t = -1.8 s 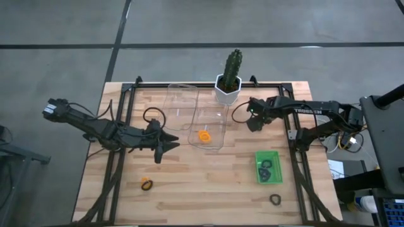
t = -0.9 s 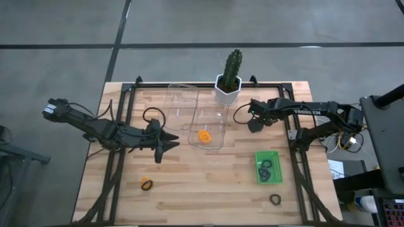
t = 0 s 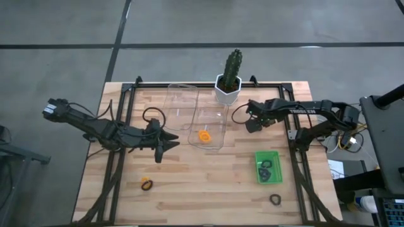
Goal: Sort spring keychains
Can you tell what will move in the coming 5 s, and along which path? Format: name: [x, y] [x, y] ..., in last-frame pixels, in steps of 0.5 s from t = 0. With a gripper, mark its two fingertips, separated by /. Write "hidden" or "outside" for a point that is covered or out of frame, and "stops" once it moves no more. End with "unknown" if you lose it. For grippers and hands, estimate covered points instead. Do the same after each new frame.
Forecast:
robot's right gripper: [256, 126]/[263, 124] [256, 127]/[263, 125] [256, 127]/[260, 126] [258, 126]/[258, 126] [259, 123]/[260, 123] [257, 126]/[257, 126] [255, 137]/[255, 137] [260, 146]/[260, 146] [276, 156]/[276, 156] [281, 166]/[282, 166] [276, 170]/[276, 170]

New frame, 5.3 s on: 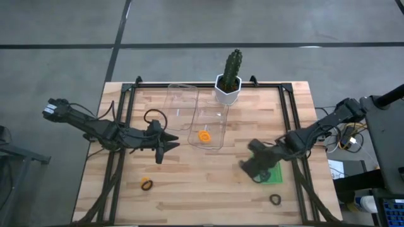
black spring keychain: [242, 165] [208, 144] [194, 129] [192, 121] [191, 120] [191, 120] [191, 120] [192, 120] [191, 119] [191, 119] [185, 113]
robot's left gripper: [178, 138]/[180, 143] [178, 138]/[180, 143] [181, 135]/[181, 140] [180, 123]/[181, 126] [186, 121]/[187, 124] [187, 120]/[189, 123] [187, 117]/[189, 120] [189, 117]/[192, 119] [189, 115]/[191, 116] stops
robot's right gripper: [247, 169]/[247, 169] [210, 147]/[210, 146] [196, 125]/[196, 125] [194, 118]/[194, 118] stops

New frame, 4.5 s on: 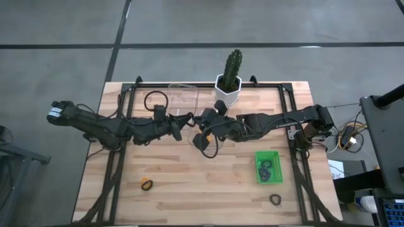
black spring keychain: [191, 119] [185, 113] [180, 108] hidden hidden hidden hidden [172, 115] stops
robot's left gripper: [190, 115]/[190, 115] [190, 115]/[190, 115] [181, 109]/[182, 109] [176, 100]/[176, 100] [175, 107]/[176, 107] [176, 109]/[177, 110] [176, 109]/[177, 110] [171, 106]/[174, 108] [167, 135]/[169, 137] [152, 181]/[154, 182] [148, 183]/[151, 185]
robot's right gripper: [194, 118]/[194, 118] [193, 121]/[193, 121] [195, 127]/[198, 121] [201, 136]/[204, 129] [202, 138]/[204, 132] [202, 140]/[204, 134] [202, 140]/[204, 135] [204, 140]/[206, 135] stops

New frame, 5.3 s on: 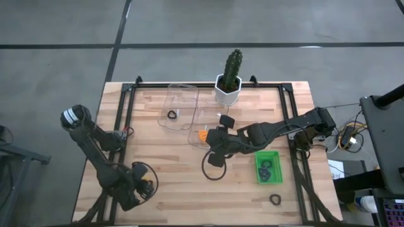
robot's left gripper: [143, 184]/[146, 186] [143, 184]/[146, 186] [144, 184]/[146, 186] [146, 188]/[149, 190] [148, 186]/[151, 188] [148, 186]/[151, 188] [149, 187]/[152, 189] [149, 185]/[152, 187] [150, 184]/[152, 186] [150, 181]/[152, 182] [152, 179]/[153, 179]

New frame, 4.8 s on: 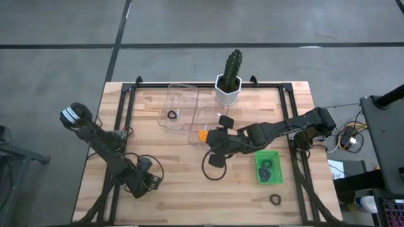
black spring keychain: hidden hidden [169, 168] [167, 172] [164, 177] [169, 161] [176, 119] [174, 98] hidden hidden hidden
robot's left gripper: [151, 180]/[152, 180] [158, 180]/[158, 180] [171, 174]/[171, 174] [170, 182]/[170, 182] [153, 203]/[153, 203] [175, 162]/[175, 162] [181, 118]/[181, 118] [174, 98]/[174, 98] [180, 111]/[180, 111] stops

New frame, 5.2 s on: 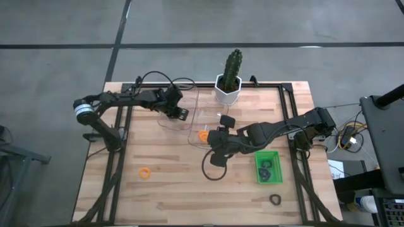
orange spring keychain: [145, 172] [145, 172] [145, 172] [145, 172] [145, 172] [145, 172] [144, 172] [144, 172] [144, 172] [145, 172] [158, 171]
robot's left gripper: [179, 114]/[180, 114] [178, 113]/[181, 114] [165, 132]/[169, 134] [144, 156]/[148, 158] [146, 170]/[150, 171] [139, 172]/[143, 173] [137, 171]/[141, 173] [138, 171]/[142, 172] [137, 170]/[141, 171] [138, 169]/[138, 169] [155, 168]/[155, 168]

